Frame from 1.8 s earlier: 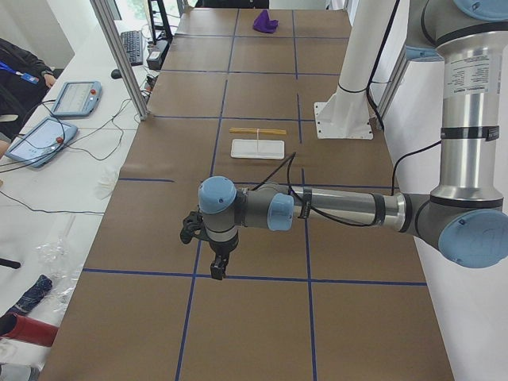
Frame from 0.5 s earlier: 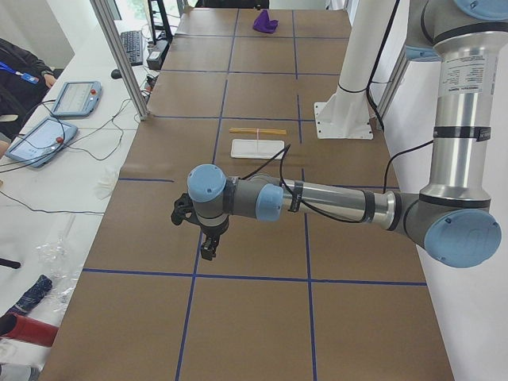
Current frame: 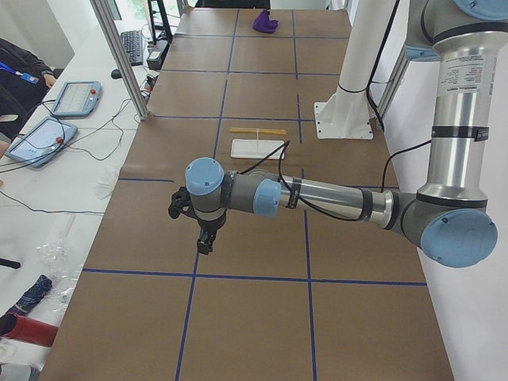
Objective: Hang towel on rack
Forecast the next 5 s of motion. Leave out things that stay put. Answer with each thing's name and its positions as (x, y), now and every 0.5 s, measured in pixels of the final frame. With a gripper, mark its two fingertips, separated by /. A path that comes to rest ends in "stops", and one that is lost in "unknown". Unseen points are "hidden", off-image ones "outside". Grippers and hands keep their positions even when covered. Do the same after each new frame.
purple towel: (265, 23) (265, 23) (265, 23) (265, 23) (265, 23) (256, 20) (244, 19) (230, 19) (225, 26) (237, 48) (248, 68)
robot's left gripper: (209, 249)/(221, 224) (208, 247)/(220, 222) (209, 240)/(221, 215) (208, 236)/(220, 211) (208, 236)/(220, 211) (205, 233)/(219, 209) (192, 220)/(209, 198) (175, 198)/(193, 177) (172, 172)/(187, 151) (187, 134)/(195, 113) (214, 97)/(219, 76)
robot's right gripper: (269, 16)/(268, 11) (263, 16)/(262, 10) (265, 19)/(264, 13) (271, 22)/(269, 17) (269, 23)/(268, 20) (261, 18)/(260, 17) outside outside (227, 20)/(226, 19) (237, 48)/(237, 47) (250, 63)/(250, 62)

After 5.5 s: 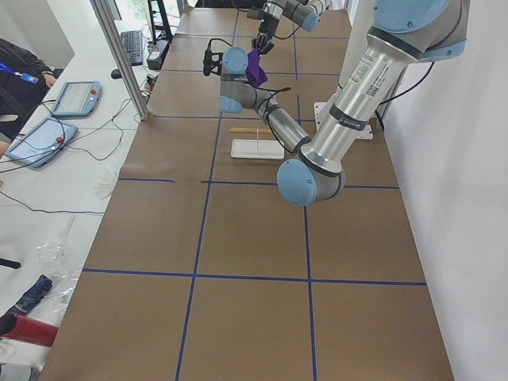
purple towel: (255, 69) (255, 70) (255, 71) (256, 72) (256, 72) (255, 79) (246, 80) (239, 78) (248, 86) (257, 94) (266, 104)
robot's left gripper: (228, 83)/(230, 61) (243, 77)/(244, 55) (249, 72)/(249, 53) (250, 65)/(250, 58) (250, 60)/(250, 59) (250, 60)/(250, 59) (250, 58)/(250, 57) (238, 51)/(238, 50) (239, 54)/(239, 53) (251, 66)/(251, 66) (264, 87)/(263, 86)
robot's right gripper: (256, 64)/(255, 64) (256, 64)/(255, 63) (256, 64)/(255, 64) (256, 64)/(255, 63) (257, 64)/(256, 64) (262, 61)/(255, 59) (255, 48)/(248, 44) (241, 27)/(237, 21) (236, 13)/(232, 4) (243, 1)/outside (251, 2)/outside

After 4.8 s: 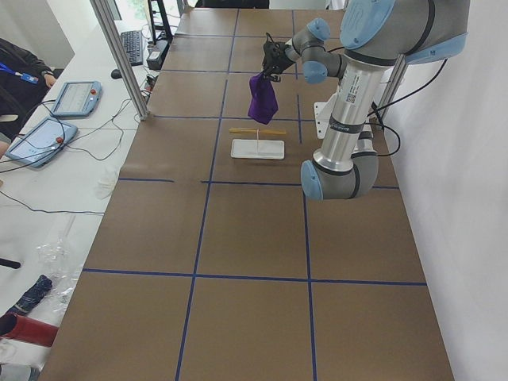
purple towel: (263, 98) (271, 111) (262, 125) (256, 134) (253, 140) stops
robot's left gripper: (260, 79)/(260, 78) (265, 98)/(265, 98) (256, 118)/(255, 118) (245, 137)/(245, 136) (245, 143)/(243, 142) (251, 140)/(242, 131) (262, 139)/(252, 127) (257, 133)/(251, 120) (232, 137)/(233, 122) (207, 167)/(215, 150) (198, 225)/(209, 203)

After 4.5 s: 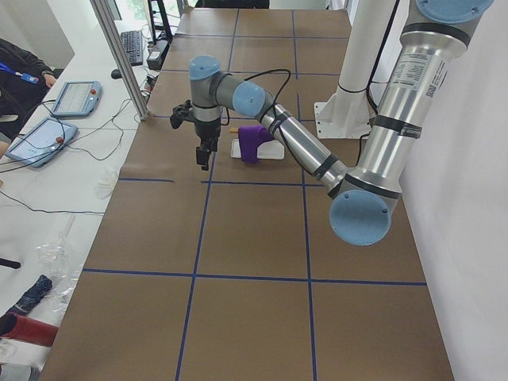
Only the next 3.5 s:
robot's left gripper: (206, 169)/(214, 152) (198, 227)/(209, 205) (203, 260)/(211, 233) (209, 268)/(216, 241) stops

